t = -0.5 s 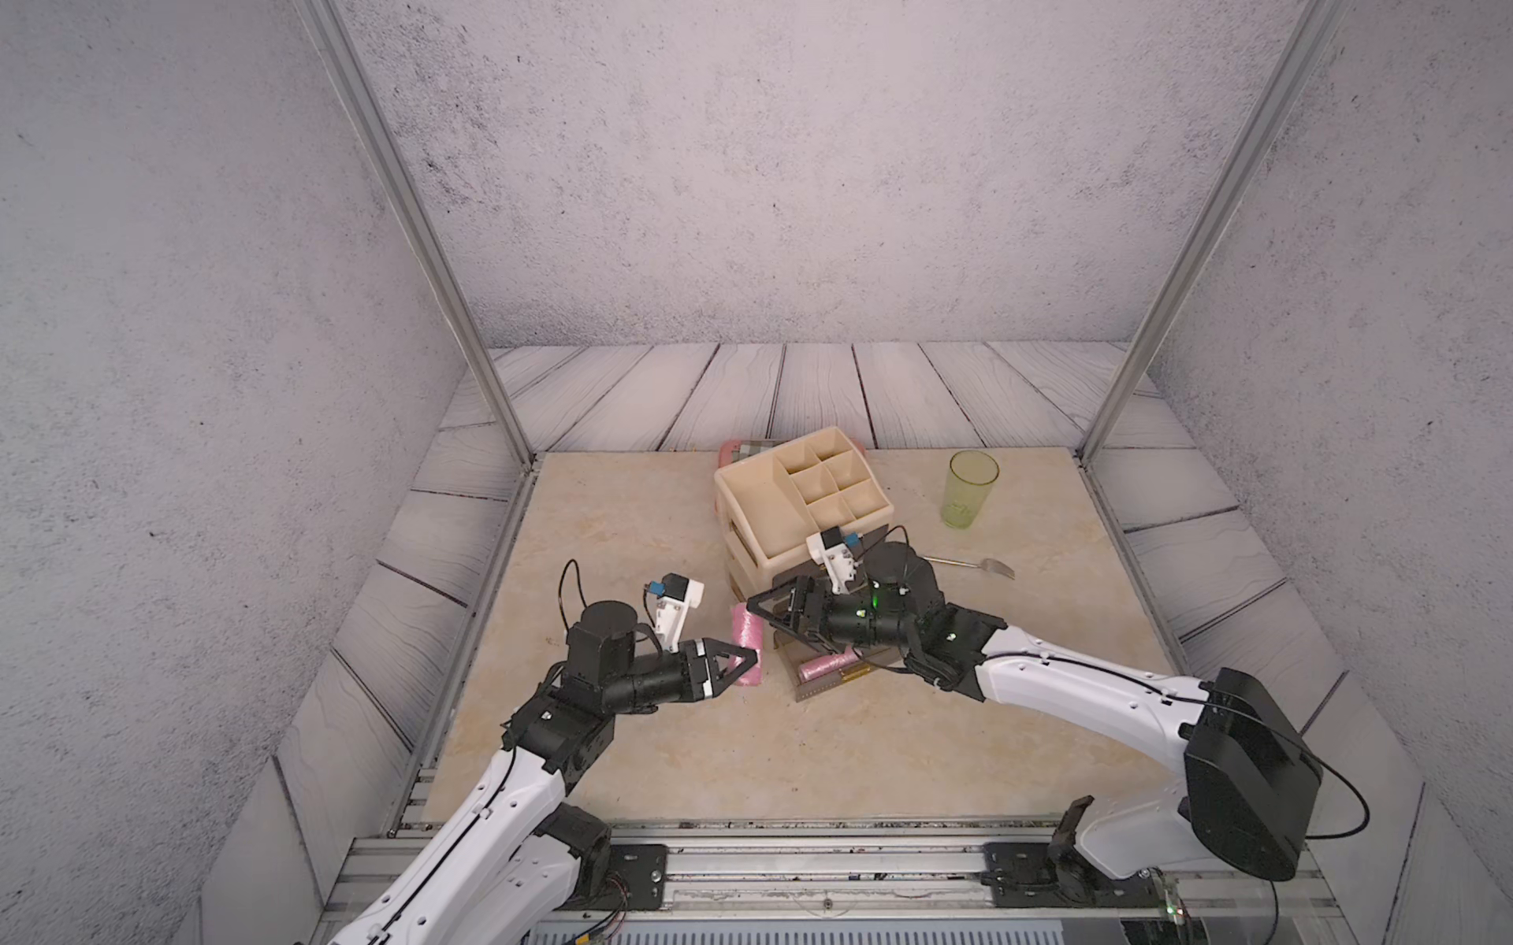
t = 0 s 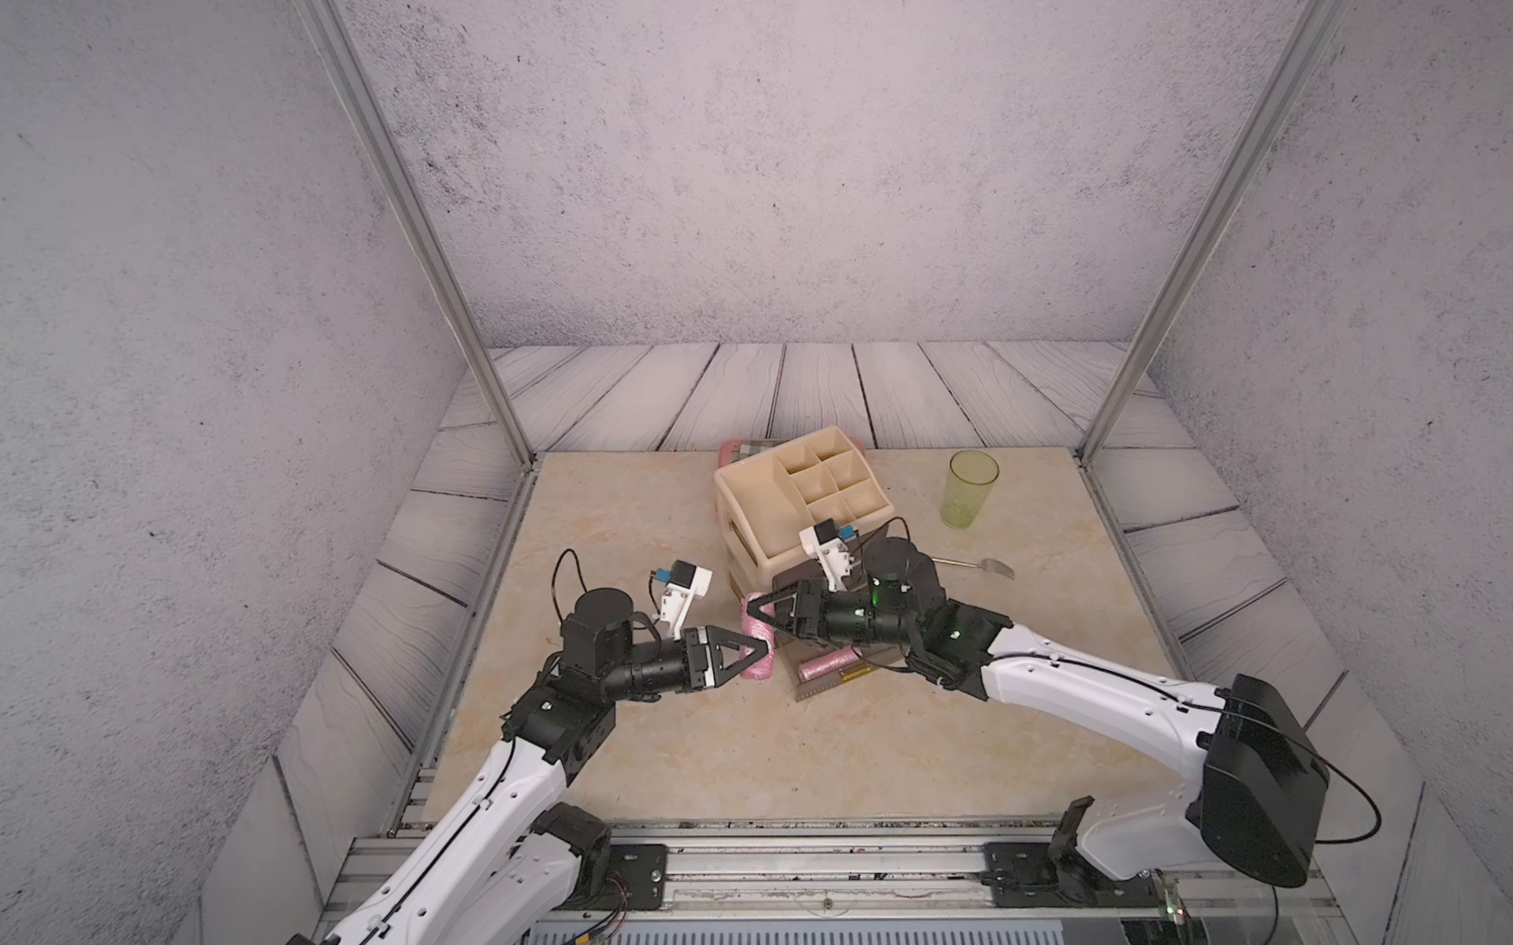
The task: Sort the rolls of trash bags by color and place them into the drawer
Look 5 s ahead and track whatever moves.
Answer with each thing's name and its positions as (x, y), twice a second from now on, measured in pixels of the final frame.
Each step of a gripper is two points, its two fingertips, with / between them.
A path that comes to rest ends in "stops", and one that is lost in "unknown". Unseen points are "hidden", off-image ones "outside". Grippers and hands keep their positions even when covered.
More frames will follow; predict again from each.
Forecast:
pink trash bag roll: (759, 638) (807, 637) (856, 636) (862, 636) (857, 636) (856, 636) (857, 636) (858, 636) (856, 632) (846, 617) hidden
translucent gray drawer: (839, 643) (839, 643) (839, 643) (839, 643) (839, 643) (839, 643) (839, 643) (839, 643) (837, 640) (827, 623) (811, 598)
robot's left gripper: (759, 649)/(767, 646) (748, 633)/(769, 628) (712, 628)/(745, 615) (713, 632)/(746, 619) (712, 632)/(746, 620) (694, 578)/(737, 570) (720, 466)/(723, 466) (746, 403)/(748, 403) (764, 421)/(766, 421) stops
robot's right gripper: (747, 610)/(758, 616) (787, 608)/(794, 612) (880, 607)/(887, 616) (878, 607)/(883, 618) (860, 594)/(870, 616) (850, 579)/(864, 593) (874, 650)/(884, 653) (875, 689)/(882, 691) (870, 664)/(876, 667) (857, 639)/(864, 642) (838, 612)/(843, 617)

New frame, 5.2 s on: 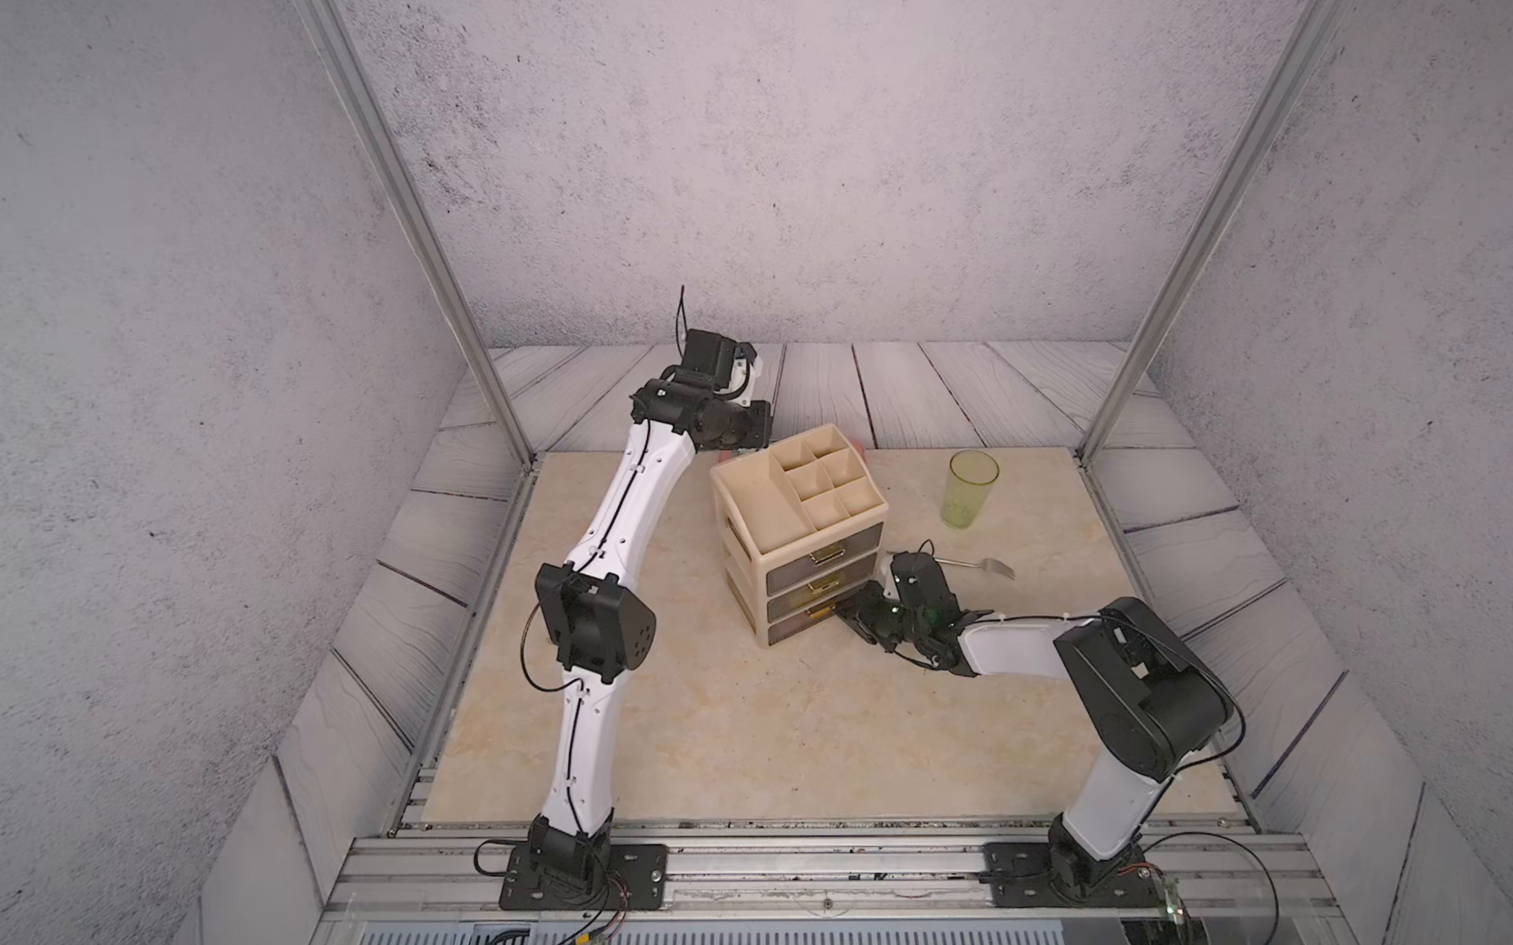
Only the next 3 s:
robot's left gripper: (769, 433)/(770, 433) (736, 421)/(757, 419) (649, 489)/(704, 480) (574, 580)/(633, 564) (552, 608)/(609, 591) (576, 590)/(631, 584) (579, 576)/(634, 573)
robot's right gripper: (832, 608)/(837, 613) (858, 606)/(870, 614) (937, 518)/(994, 530) (995, 521)/(1059, 531) (1011, 573)/(1072, 580) (994, 578)/(1053, 585) (991, 571)/(1050, 577)

